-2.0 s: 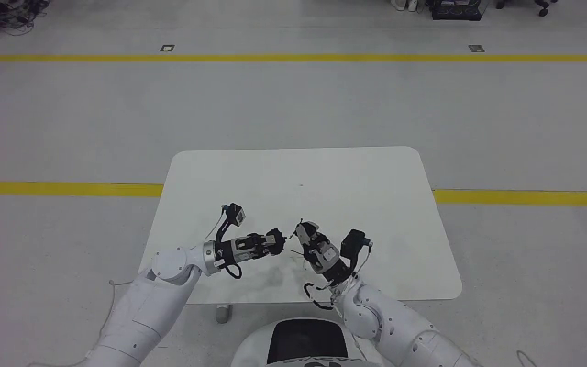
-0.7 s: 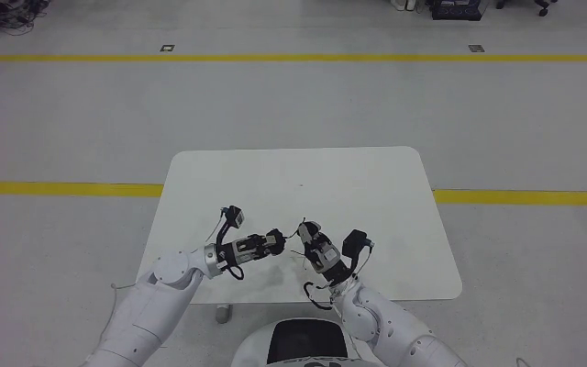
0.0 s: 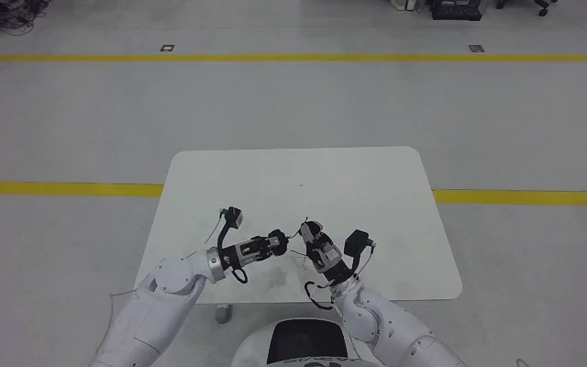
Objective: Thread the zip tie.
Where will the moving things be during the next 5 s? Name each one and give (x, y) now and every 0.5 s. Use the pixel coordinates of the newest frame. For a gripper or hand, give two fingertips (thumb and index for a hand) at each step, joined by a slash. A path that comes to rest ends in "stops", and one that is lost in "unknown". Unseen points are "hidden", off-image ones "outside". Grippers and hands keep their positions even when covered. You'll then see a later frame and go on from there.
black zip tie: (297, 232) (297, 230) (297, 231) (296, 233) (296, 234) (296, 236) (297, 239) (299, 243) (298, 245) (300, 251) (298, 255)
hand on the left: (283, 240)/(286, 239) (281, 237)/(284, 236) (281, 237)/(285, 236) (281, 239)/(284, 239) (281, 240)/(284, 239) (282, 242)/(285, 241) (283, 244)/(286, 242) (282, 244)/(286, 243) (281, 245)/(284, 243) (278, 248)/(281, 247) (278, 252)/(282, 252)
hand on the right: (303, 226)/(305, 223) (305, 224)/(307, 221) (304, 225)/(306, 222) (303, 228)/(305, 225) (302, 229)/(304, 226) (302, 230)/(304, 227) (303, 232)/(305, 229) (302, 236)/(305, 234) (302, 240)/(304, 237) (304, 247)/(306, 244) (303, 250)/(305, 248)
robot's left gripper: (286, 238)/(286, 238) (284, 235)/(284, 235) (285, 235)/(285, 235) (284, 237)/(284, 237) (284, 238)/(284, 238) (283, 237)/(284, 237) (285, 241)/(285, 241) (285, 242)/(285, 242) (284, 241)/(284, 241) (281, 248)/(281, 247) (283, 252)/(283, 251)
robot's right gripper: (302, 223)/(302, 223) (303, 221)/(304, 221) (302, 222)/(302, 222) (301, 225)/(302, 224) (300, 226)/(301, 226) (302, 227)/(302, 226) (299, 231)/(300, 231) (302, 234)/(303, 234) (301, 237)/(301, 236) (305, 245)/(306, 244) (304, 247)/(304, 246)

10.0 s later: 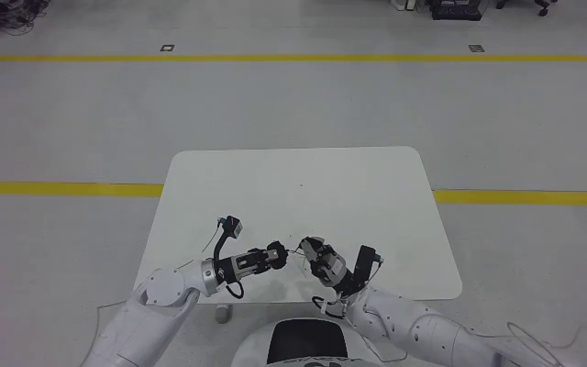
hand on the left: (282, 252)/(286, 251) (283, 255)/(288, 254) (284, 254)/(288, 253) (286, 253)/(289, 252) (287, 251)/(291, 250) (287, 250)/(291, 248) (287, 250)/(291, 249) (285, 247)/(288, 245) (282, 244)/(286, 242) stops
hand on the right: (302, 242)/(304, 239) (303, 241)/(305, 238) (303, 241)/(305, 237) (304, 239)/(307, 235) (308, 234)/(311, 230) stops
robot's left gripper: (285, 251)/(285, 251) (288, 255)/(288, 255) (287, 252)/(288, 252) (289, 250)/(289, 250) (291, 249)/(291, 249) (290, 247)/(291, 247) (291, 248)/(291, 248) (288, 245)/(288, 245) (285, 240)/(285, 240) stops
robot's right gripper: (302, 239)/(302, 239) (302, 239)/(303, 238) (303, 238)/(304, 238) (304, 236)/(304, 235) (308, 230)/(309, 230) (308, 229)/(308, 229) (305, 233)/(306, 233) (309, 234)/(309, 234) stops

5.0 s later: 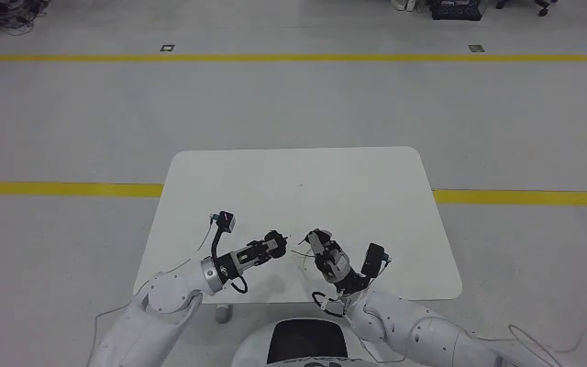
robot's right gripper: (310, 231)/(310, 231) (310, 231)/(310, 231) (307, 232)/(308, 232) (308, 226)/(308, 226) (304, 223)/(304, 222) (300, 223)/(301, 223) stops

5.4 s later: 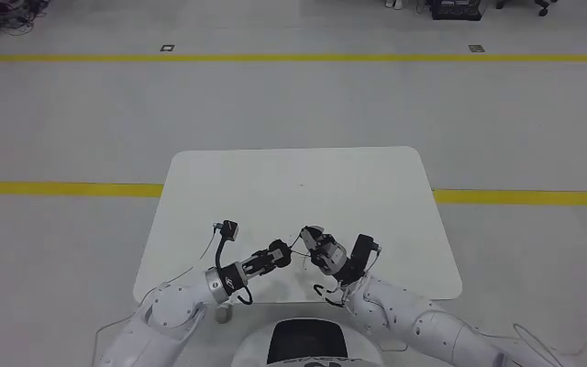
hand on the right: (303, 231)/(305, 228) (301, 233)/(303, 230) (299, 234)/(302, 231) (300, 235)/(303, 232) (299, 237)/(302, 234) (299, 239)/(300, 236) (297, 240)/(299, 238) (296, 241)/(298, 239) (295, 243)/(297, 239) (296, 257)/(307, 239) (297, 268)/(316, 239)
robot's right gripper: (302, 229)/(302, 228) (298, 232)/(298, 231) (298, 232)/(299, 232) (301, 233)/(301, 232) (298, 235)/(298, 235) (299, 236)/(299, 235) (296, 238)/(296, 238) (296, 239)/(296, 239) (294, 240)/(294, 240) (294, 252)/(306, 230) (297, 272)/(318, 228)

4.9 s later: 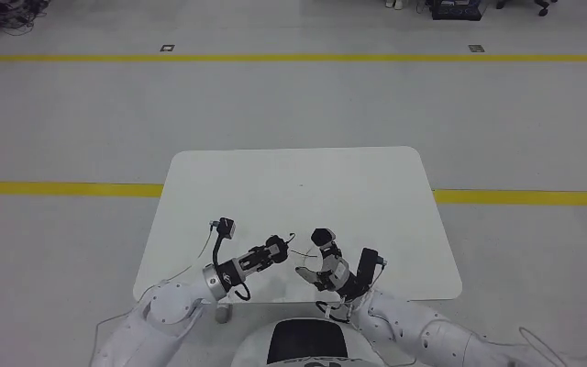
black zip tie: (292, 239) (285, 234) (281, 233) (276, 231) (273, 231) (278, 232) (282, 234) (286, 232) stops
hand on the left: (282, 246)/(285, 243) (275, 242)/(280, 240) (271, 242)/(276, 240) (266, 241)/(272, 240) (263, 241)/(270, 240) (268, 243)/(274, 242) (273, 245)/(279, 244) (277, 243)/(283, 243) stops
hand on the right: (296, 269)/(316, 239) (301, 267)/(316, 241) (304, 252)/(315, 241) (307, 237)/(314, 241) (313, 225)/(314, 241) (332, 228)/(323, 247) (345, 230)/(328, 252) (334, 232)/(316, 254) (328, 230)/(307, 255) (324, 226)/(302, 251) (306, 233)/(297, 246)
robot's left gripper: (285, 244)/(285, 243) (280, 240)/(280, 240) (274, 239)/(274, 239) (271, 238)/(271, 237) (268, 238)/(267, 238) (270, 240)/(270, 240) (279, 245)/(279, 244) (282, 240)/(282, 239) (285, 239)/(285, 239) stops
robot's right gripper: (297, 272)/(317, 228) (303, 270)/(319, 232) (298, 254)/(312, 233) (294, 250)/(307, 238) (332, 213)/(323, 234) (375, 220)/(342, 242) (345, 230)/(323, 256) (333, 227)/(313, 254) (332, 226)/(306, 257) (328, 223)/(298, 256) (306, 233)/(294, 249)

